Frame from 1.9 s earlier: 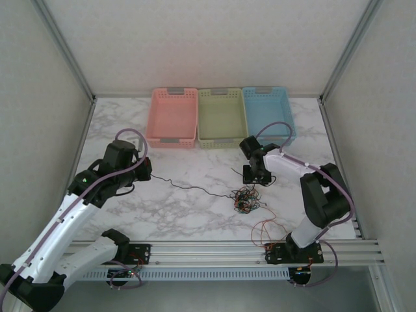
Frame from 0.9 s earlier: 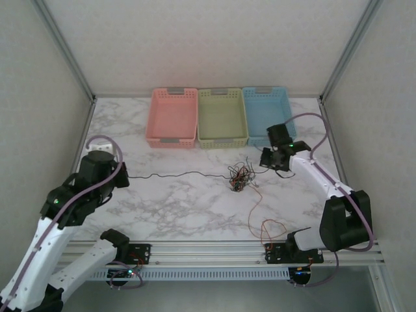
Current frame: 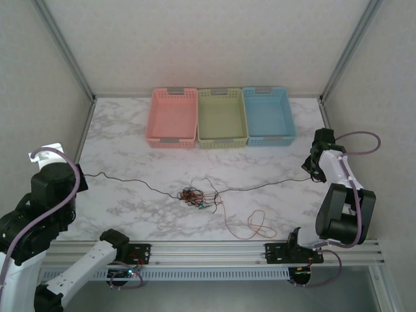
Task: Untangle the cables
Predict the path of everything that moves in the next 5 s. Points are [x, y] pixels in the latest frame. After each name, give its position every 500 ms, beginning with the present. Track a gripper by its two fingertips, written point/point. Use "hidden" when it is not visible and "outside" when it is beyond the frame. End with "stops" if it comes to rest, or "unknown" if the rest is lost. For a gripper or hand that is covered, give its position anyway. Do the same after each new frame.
short black cable: [254, 189] [250, 178] [235, 172] [221, 172] [214, 175] [213, 173] [240, 159] [267, 141] [262, 123] [260, 122] [258, 123]
long black cable: [168, 193] [172, 194] [176, 195] [178, 196] [179, 196] [180, 196] stops
robot's left gripper: [56, 164]/[57, 164] [82, 163]/[82, 163] [113, 168]/[113, 168] [119, 170]/[120, 170] stops
robot's right gripper: [314, 172]/[314, 173] [304, 162]/[304, 162] [282, 158]/[292, 164] [220, 163]/[230, 166] [209, 168]/[216, 169] [214, 163]/[214, 163] [272, 132]/[272, 132] [270, 107]/[270, 107] [260, 93]/[260, 93] [261, 100]/[261, 100] [251, 104]/[260, 107]

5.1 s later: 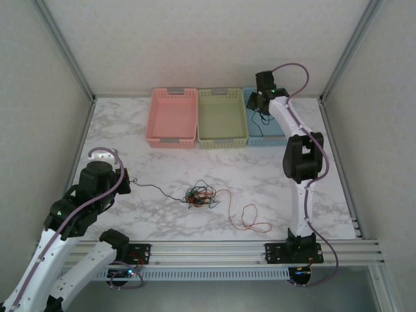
thin black cable: [202, 194] [202, 194] [202, 194] [202, 194] [202, 194] [202, 194] [202, 194] [202, 193] [213, 186] [241, 179] [242, 182]
long black cable: [182, 194] [182, 194] [182, 194] [182, 194] [182, 194] [182, 194] [182, 194] [183, 194] [188, 191] [196, 181] [180, 185]
green cable: [201, 197] [201, 197] [201, 197] [201, 197] [201, 197] [201, 197] [201, 197] [201, 197] [209, 193] [223, 186] [205, 193]
red-orange cable: [233, 211] [233, 211] [233, 211] [233, 211] [233, 211] [233, 211] [233, 211] [233, 211] [235, 210] [241, 208] [231, 216]
robot's left gripper: [119, 169]/[119, 169] [119, 170]/[119, 170] [120, 170]/[120, 170] [121, 170]/[121, 170] [121, 170]/[121, 170] [120, 170]/[121, 170] [121, 170]/[121, 170] [121, 170]/[122, 170] [119, 169]/[120, 169] [89, 166]/[89, 165] [69, 173]/[69, 173]
robot's right gripper: [251, 103]/[260, 106] [254, 95]/[262, 99] [253, 117]/[256, 118] [255, 128]/[256, 128] [254, 119]/[261, 121] [213, 175]/[220, 174] [208, 191]/[215, 189] [211, 190]/[211, 190] [229, 173]/[229, 173] [280, 169]/[280, 169] [299, 174]/[299, 174]

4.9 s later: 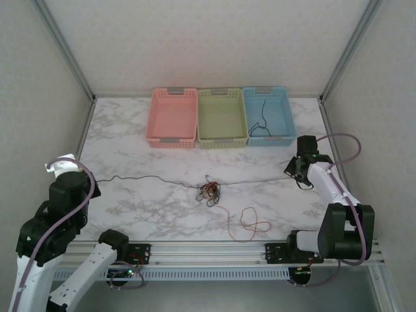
thin black cable: [243, 182] [237, 181] [231, 180] [226, 180] [225, 184] [225, 188] [235, 187] [252, 183] [269, 179] [273, 180] [274, 182]
long black cable: [181, 185] [176, 188] [170, 192] stops
green cable: [207, 192] [197, 196] [187, 201] [179, 204] [179, 204] [179, 204] [180, 204] [182, 204] stops
red-orange cable: [232, 216] [227, 217] [221, 219] stops
robot's left gripper: [73, 173]/[73, 173] [49, 174]/[50, 174] [88, 163]/[88, 163] [108, 170]/[109, 170] stops
robot's right gripper: [294, 173]/[294, 173] [316, 178]/[316, 178] [295, 170]/[295, 170] [243, 169]/[254, 171] [204, 188]/[214, 189] [196, 197]/[204, 199] [203, 196]/[203, 196] [223, 171]/[223, 171] [269, 163]/[269, 163] [270, 172]/[272, 173] [262, 174]/[268, 176]

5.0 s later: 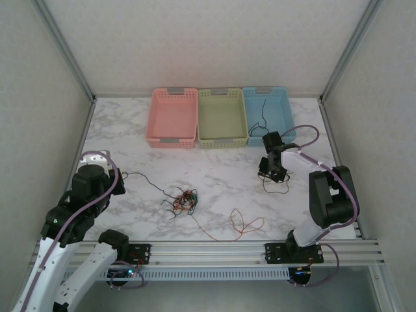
thin black cable: [274, 182] [274, 182] [273, 180] [273, 180] [273, 179] [270, 169] [266, 158] [272, 109] [265, 113] [265, 119] [264, 121]
robot's right gripper: [262, 174]/[268, 176] [263, 174]/[274, 178] [260, 170]/[271, 173] [258, 166]/[271, 169] [258, 167]/[272, 171] [264, 168]/[264, 168] [269, 135]/[269, 135] [276, 79]/[276, 79] [265, 95]/[265, 95] [254, 104]/[265, 110] [238, 125]/[248, 129]

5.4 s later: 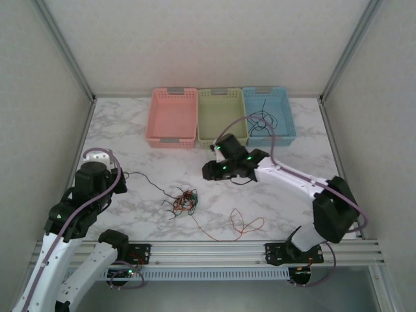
long black cable: [169, 194] [172, 190] [177, 186] [178, 183] [175, 184] [173, 185] stops
green cable: [184, 203] [187, 199] [192, 193] [196, 190] [199, 189] stops
robot's left gripper: [114, 169]/[114, 169] [114, 169]/[114, 169] [114, 169]/[114, 169] [126, 170]/[140, 167] [108, 167]/[131, 160] [102, 163]/[123, 157] [163, 187]/[177, 183] [172, 185]/[183, 182] [177, 184]/[183, 182] [180, 181]/[184, 180] [178, 177]/[178, 177]
robot's right gripper: [203, 174]/[210, 173] [189, 198]/[195, 197] [194, 192]/[194, 192] [204, 183]/[204, 183] [208, 183]/[208, 183] [210, 184]/[210, 184] stops

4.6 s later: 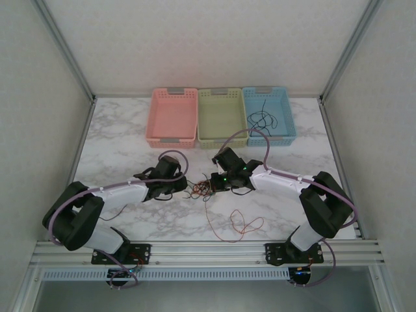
long black cable: [173, 185] [172, 184] [170, 179] [169, 173] [151, 177] [138, 190] [162, 187] [173, 182] [154, 184] [143, 185] [143, 184]
green cable: [202, 189] [200, 187] [200, 181] [204, 175] [230, 168] [249, 160] [239, 156] [233, 150] [224, 131] [205, 110] [186, 97]
red-orange cable: [225, 214] [224, 213] [217, 208] [210, 202] [190, 203] [156, 208] [156, 203] [168, 206] [160, 212] [153, 213] [153, 213]
robot's left gripper: [181, 181]/[183, 180] [176, 175]/[176, 175] [152, 172]/[152, 172] [145, 172]/[146, 172] [133, 165]/[133, 165] [113, 164]/[113, 164] [146, 156]/[146, 156] [156, 149]/[156, 149] [144, 165]/[144, 165] stops
robot's right gripper: [210, 186]/[210, 186] [212, 186]/[212, 186] [236, 176]/[236, 176] [269, 164]/[269, 164] [284, 170]/[284, 170] [292, 172]/[292, 172] [281, 154]/[281, 154] [278, 153]/[278, 153] [268, 118]/[268, 118] [240, 87]/[240, 87] [205, 79]/[205, 79]

